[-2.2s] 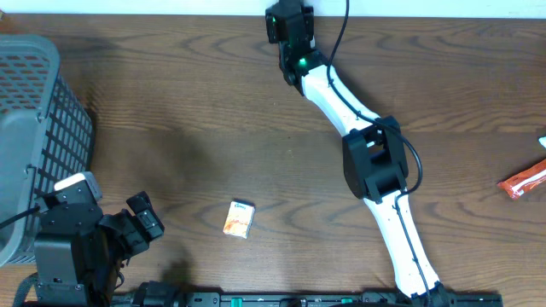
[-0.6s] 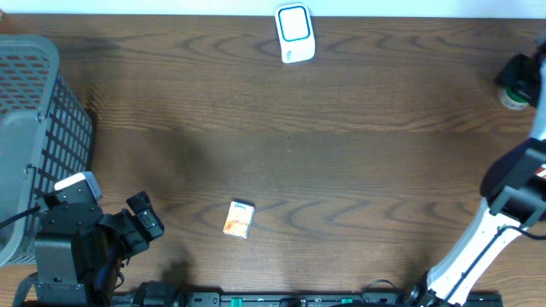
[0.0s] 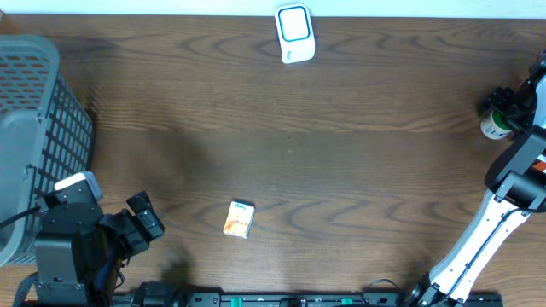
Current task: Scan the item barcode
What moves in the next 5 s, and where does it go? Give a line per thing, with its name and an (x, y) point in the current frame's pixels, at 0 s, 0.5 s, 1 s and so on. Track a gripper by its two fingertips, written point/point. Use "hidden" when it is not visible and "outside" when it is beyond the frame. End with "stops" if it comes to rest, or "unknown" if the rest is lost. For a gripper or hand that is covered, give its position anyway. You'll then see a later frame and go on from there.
white bottle with green lid: (497, 125) (502, 126) (507, 127) (513, 128) stops
small orange and white packet: (239, 219) (239, 219) (239, 219) (239, 219) hidden hidden hidden hidden hidden (299, 188) hidden
robot's right gripper: (485, 115)/(513, 138) outside (341, 77)/(385, 79) (242, 204)/(267, 172) (233, 242)/(249, 204) (241, 233)/(252, 208) (282, 202)/(293, 181) (260, 185)/(281, 163) (261, 177)/(262, 176) (297, 194)/(297, 194) (305, 202)/(329, 190)

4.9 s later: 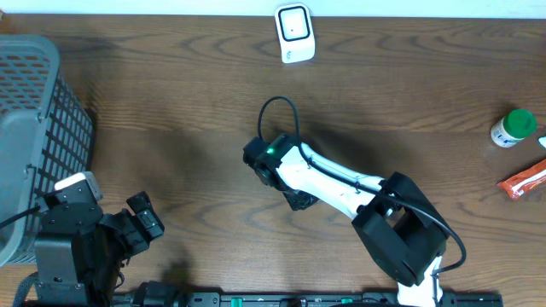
small orange and white packet: hidden (305, 185) (305, 185) (306, 184) (313, 182) (302, 182) (300, 123) (297, 65) (295, 18) hidden (466, 142)
robot's right gripper: (319, 195)/(326, 191) (287, 177)/(327, 181) (291, 179)/(319, 185) (303, 182)/(326, 185) (298, 185)/(323, 187) (286, 178)/(307, 180) (274, 70)/(292, 70) outside (288, 19)/(306, 20) (345, 42)/(364, 43) (458, 125)/(471, 129)

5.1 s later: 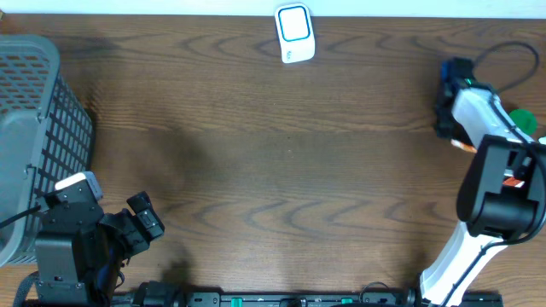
small orange and white packet: (466, 142) (482, 154) stops
robot's left gripper: (92, 212)/(146, 190) (92, 212)/(146, 190) (92, 212)/(146, 190) (92, 212)/(146, 190) (92, 212)/(146, 190) (92, 212)/(146, 190) (92, 212)/(146, 190) (92, 214)/(147, 192) (119, 160)/(165, 147) (131, 173)/(175, 165) (129, 177)/(175, 169)
robot's right gripper: (463, 134)/(481, 141) (478, 97)/(522, 120) (542, 191)/outside outside (489, 167)/(539, 181) (439, 163)/(478, 180) (429, 168)/(471, 184) stops

